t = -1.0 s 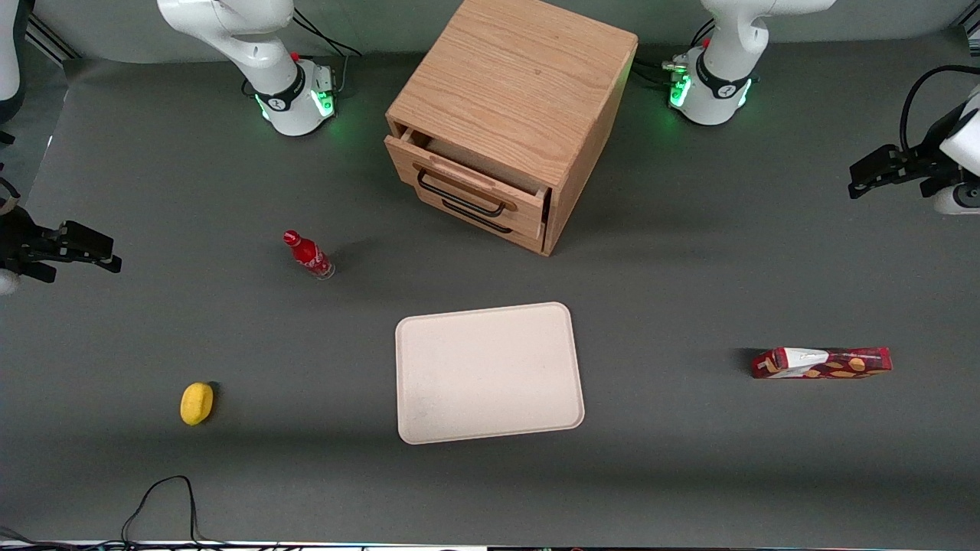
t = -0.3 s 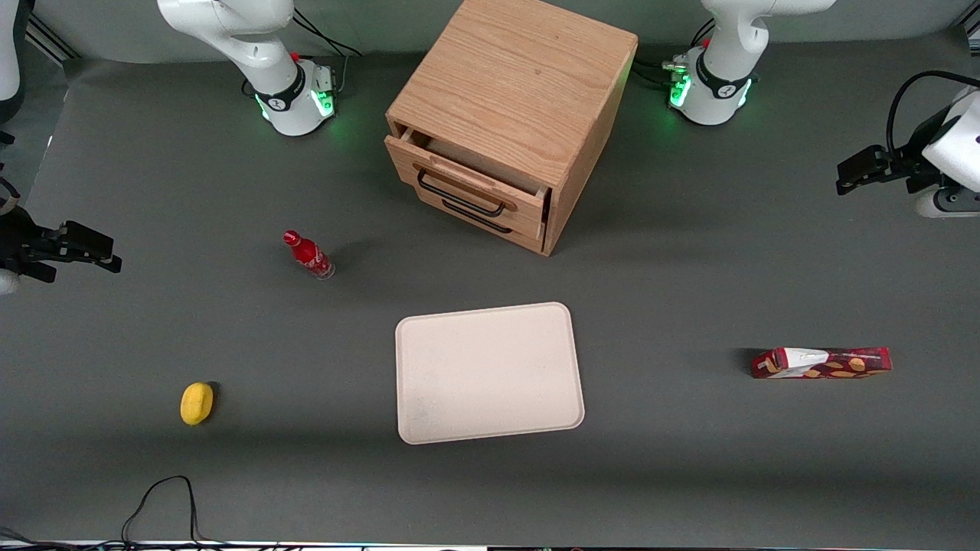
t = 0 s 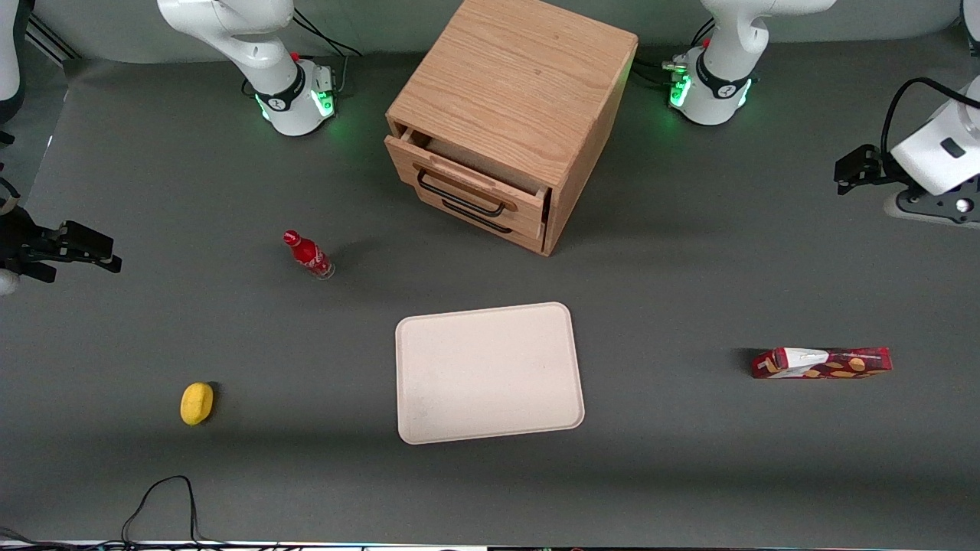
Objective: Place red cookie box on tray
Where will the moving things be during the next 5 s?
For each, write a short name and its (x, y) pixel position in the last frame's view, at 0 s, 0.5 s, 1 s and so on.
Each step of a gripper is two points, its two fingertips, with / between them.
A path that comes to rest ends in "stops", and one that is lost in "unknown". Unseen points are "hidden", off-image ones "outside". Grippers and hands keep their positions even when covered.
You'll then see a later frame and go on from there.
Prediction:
red cookie box: (821, 363) (821, 363) (821, 363) (821, 363) (821, 363) (821, 363) (821, 363) (821, 361) (858, 352) (883, 312) (834, 302)
gripper: (843, 190)/(911, 199) (915, 214)/(963, 262) (918, 257)/(942, 313) (877, 301)/(897, 352) (825, 322)/(837, 367) (817, 326)/(828, 370) (810, 338)/(818, 370) (814, 357)/(815, 360) (861, 352)/(862, 354) (909, 303)/(910, 305) (866, 305)/(869, 307)

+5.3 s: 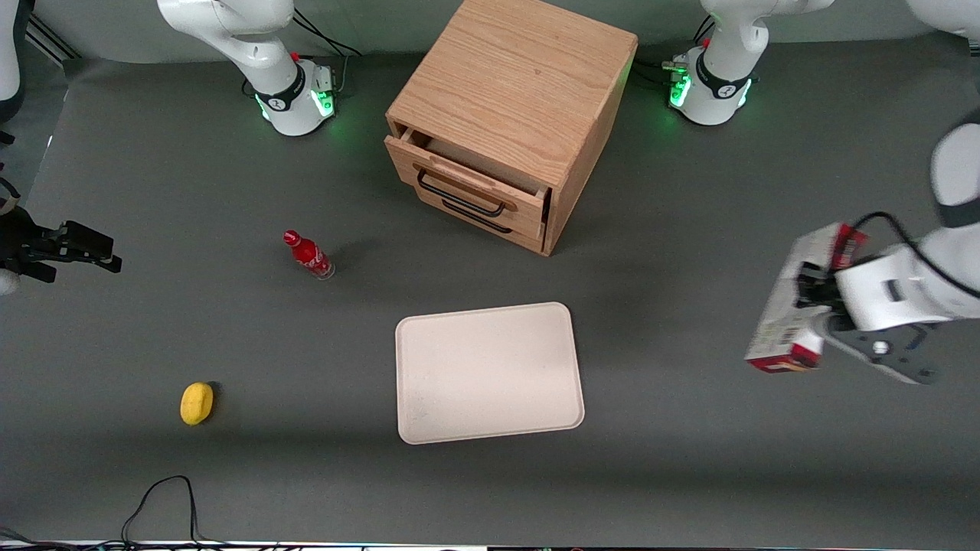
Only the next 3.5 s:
red cookie box: (807, 297) (635, 328) (568, 354) (563, 360) (561, 366) stops
gripper: (792, 303)/(794, 304) (630, 335)/(633, 335) (563, 359)/(565, 359) (559, 369)/(561, 369) (561, 372)/(569, 371) (557, 374)/(598, 368) (645, 335)/(699, 330) (769, 245)/(829, 241)

